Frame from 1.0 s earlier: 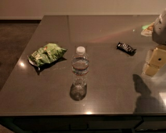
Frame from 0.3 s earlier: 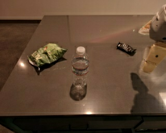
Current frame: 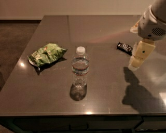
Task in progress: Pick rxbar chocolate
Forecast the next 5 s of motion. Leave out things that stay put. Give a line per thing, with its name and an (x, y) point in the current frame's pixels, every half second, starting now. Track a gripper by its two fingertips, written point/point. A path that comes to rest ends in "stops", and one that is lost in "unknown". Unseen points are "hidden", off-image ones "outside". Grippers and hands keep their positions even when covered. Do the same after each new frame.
black rxbar chocolate bar: (126, 48) (126, 48) (126, 48) (126, 48) (126, 48) (126, 49) (127, 49) (125, 47) (123, 44) (122, 41) (120, 36)
robot gripper: (132, 69)/(132, 58) (121, 62)/(124, 51) (119, 57)/(123, 47) (120, 56)/(125, 46) (122, 55)/(127, 45) (122, 56)/(127, 47) (121, 54)/(125, 49) (120, 50)/(122, 46) (118, 46)/(120, 43) (117, 43)/(118, 39) (116, 38)/(117, 34)

